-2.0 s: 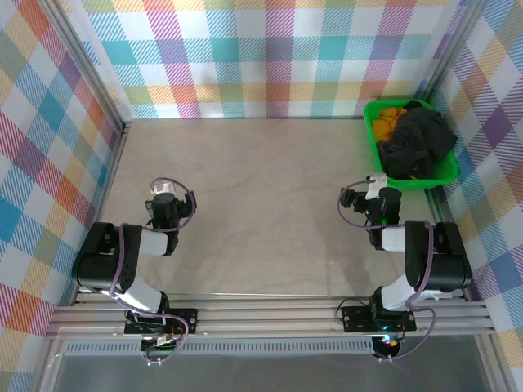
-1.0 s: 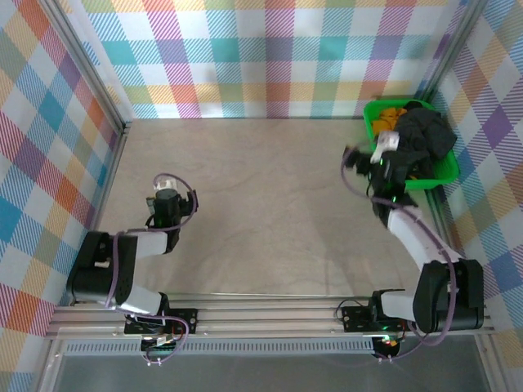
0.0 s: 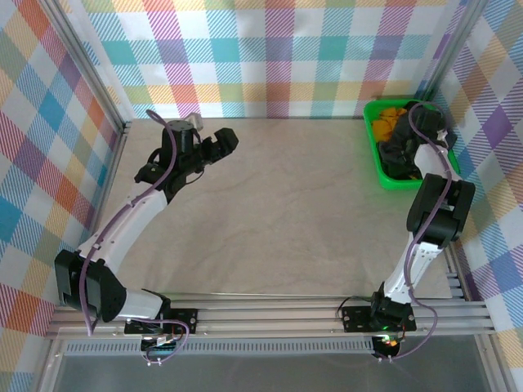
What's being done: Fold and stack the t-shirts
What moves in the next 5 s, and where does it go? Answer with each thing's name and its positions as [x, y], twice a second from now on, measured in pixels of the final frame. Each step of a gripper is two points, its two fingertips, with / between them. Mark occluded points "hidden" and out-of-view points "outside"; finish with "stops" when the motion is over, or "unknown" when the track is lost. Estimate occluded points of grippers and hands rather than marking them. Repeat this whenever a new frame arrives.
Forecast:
dark grey t-shirt: [415, 143] [382, 124] [350, 105] [306, 123] [256, 165] [234, 181] [228, 186] [217, 189] [210, 182] [207, 179] [207, 179]
robot's left gripper: [213, 149]/[233, 137] [216, 153]/[235, 142] [220, 158]/[240, 147] [178, 164]/[203, 150] [219, 193]/[239, 182] [253, 207]/[273, 206] [234, 224]/[235, 224] [190, 209]/[191, 208] [179, 143]/[179, 143] [185, 139]/[185, 139] [182, 138]/[182, 138]
robot's right gripper: [407, 147]/[412, 159] [406, 126]/[407, 127] [398, 34]/[399, 35] [227, 132]/[245, 135] [292, 138]/[305, 146] [301, 147]/[313, 155] [304, 152]/[314, 160] [279, 174]/[289, 183] [276, 163]/[283, 175] [271, 152]/[275, 167] [269, 155]/[271, 168]

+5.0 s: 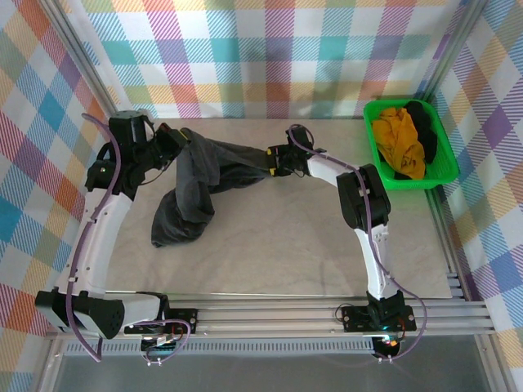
dark grey t-shirt: [207, 179] [207, 179] [216, 173] [240, 152] [269, 122] [288, 125] [291, 179] [292, 200] [293, 200] [289, 180] [280, 151]
robot's left gripper: [182, 138]/[182, 138] [180, 135]/[181, 135] [181, 136]/[181, 135] [181, 104]/[181, 104] [168, 71]/[169, 69] [161, 84]/[164, 79] [189, 173]/[202, 162] [213, 178]/[230, 174] [227, 178]/[234, 176] [220, 163]/[221, 163] [162, 128]/[162, 128]
robot's right gripper: [269, 155]/[271, 168] [265, 162]/[266, 175] [284, 147]/[284, 147] [327, 89]/[327, 89] [366, 34]/[366, 34] [364, 42]/[365, 42] [324, 121]/[324, 121] [327, 122]/[327, 122] [329, 124]/[329, 124] [335, 110]/[335, 110] [381, 96]/[381, 96]

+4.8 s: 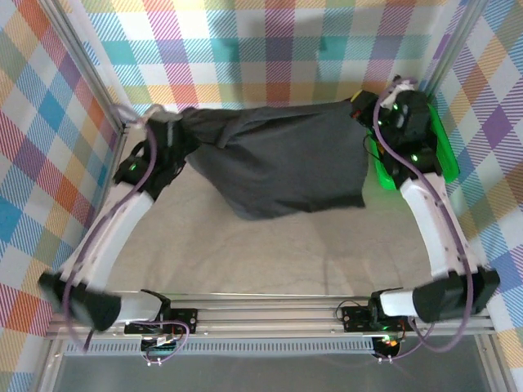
dark grey t-shirt: [284, 153] [274, 148] [267, 149] [269, 169] [270, 177] [270, 177] [270, 177] [271, 177] [271, 177] [274, 179] [276, 180]
robot's left gripper: [184, 134]/[184, 133] [153, 89]/[154, 88] [185, 100]/[199, 87] [171, 204]/[184, 195] [179, 228]/[191, 218] [181, 220]/[192, 211] [186, 214]/[197, 205] [197, 208]/[209, 199] [198, 207]/[210, 197] [196, 213]/[208, 204] [192, 216]/[205, 206]
robot's right gripper: [359, 95]/[359, 95] [394, 78]/[394, 78] [339, 81]/[350, 91] [321, 157]/[331, 167] [321, 229]/[330, 242] [324, 253]/[330, 266] [327, 242]/[332, 251] [332, 242]/[332, 242] [347, 237]/[347, 237] [360, 242]/[366, 252] [340, 249]/[347, 265]

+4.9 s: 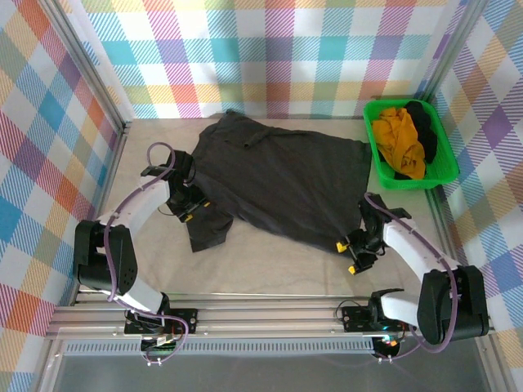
dark grey t-shirt: [276, 180] [277, 181] [277, 182] [272, 173] [259, 147] [247, 121] [247, 101] [256, 86] [258, 124] [254, 194] [257, 191]
robot's left gripper: [192, 215]/[205, 206] [187, 209]/[201, 198] [179, 202]/[190, 191] [194, 210]/[198, 207] [198, 146]/[199, 145] [119, 57]/[119, 57] [115, 36]/[115, 35] [142, 41]/[143, 40] [149, 154]/[150, 143] [176, 211]/[182, 199] [193, 180]/[198, 172]
robot's right gripper: [341, 251]/[350, 267] [342, 250]/[343, 256] [367, 233]/[367, 233] [364, 233]/[364, 233] [357, 144]/[357, 144] [392, 66]/[392, 66] [389, 54]/[389, 54] [376, 42]/[376, 42] [380, 136]/[382, 140] [340, 195]/[349, 205] [323, 170]/[331, 177]

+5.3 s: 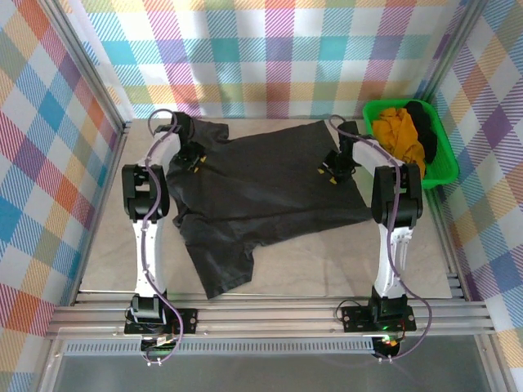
dark grey t-shirt: [257, 190] [251, 183] [249, 180] [249, 180] [249, 180] [245, 181] [244, 184] stops
robot's left gripper: [196, 169]/[201, 161] [191, 147]/[197, 136] [184, 219]/[195, 208] [196, 269]/[210, 260] [202, 272]/[203, 271] [183, 272]/[183, 272] [174, 271]/[175, 270] [171, 268]/[172, 268] stops
robot's right gripper: [322, 172]/[330, 179] [316, 159]/[325, 167] [334, 175]/[343, 185] [334, 195]/[344, 204] [335, 203]/[345, 212] [344, 215]/[354, 224] [339, 213]/[347, 224] [349, 233]/[354, 238] [352, 227]/[357, 232] [349, 224]/[353, 228] [359, 217]/[359, 217]

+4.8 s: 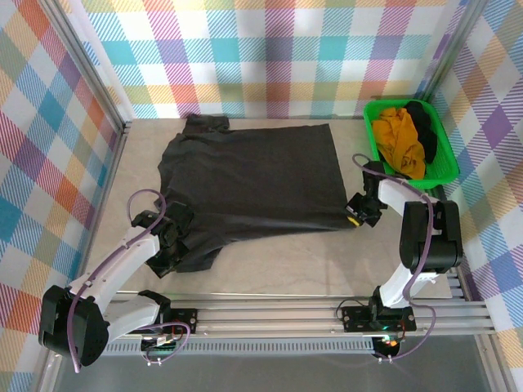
dark grey t-shirt: [246, 186] [247, 186] [247, 187] [248, 188] [248, 188] [248, 181] [248, 175] stops
robot's left gripper: [170, 267]/[170, 267] [169, 268]/[169, 268] [169, 268]/[169, 268] [169, 268]/[169, 268] [164, 268]/[164, 268] [174, 214]/[174, 214] [178, 173]/[178, 173] [179, 169]/[179, 169] [161, 182]/[171, 171] [145, 223]/[148, 211] [155, 218]/[157, 210]
robot's right gripper: [354, 220]/[354, 220] [360, 213]/[360, 213] [357, 225]/[364, 230] [351, 230]/[356, 236] [354, 231]/[354, 231] [347, 205]/[347, 205] [344, 187]/[344, 187] [342, 185]/[342, 185] [339, 178]/[347, 186] [339, 193]/[349, 202] [336, 200]/[347, 209]

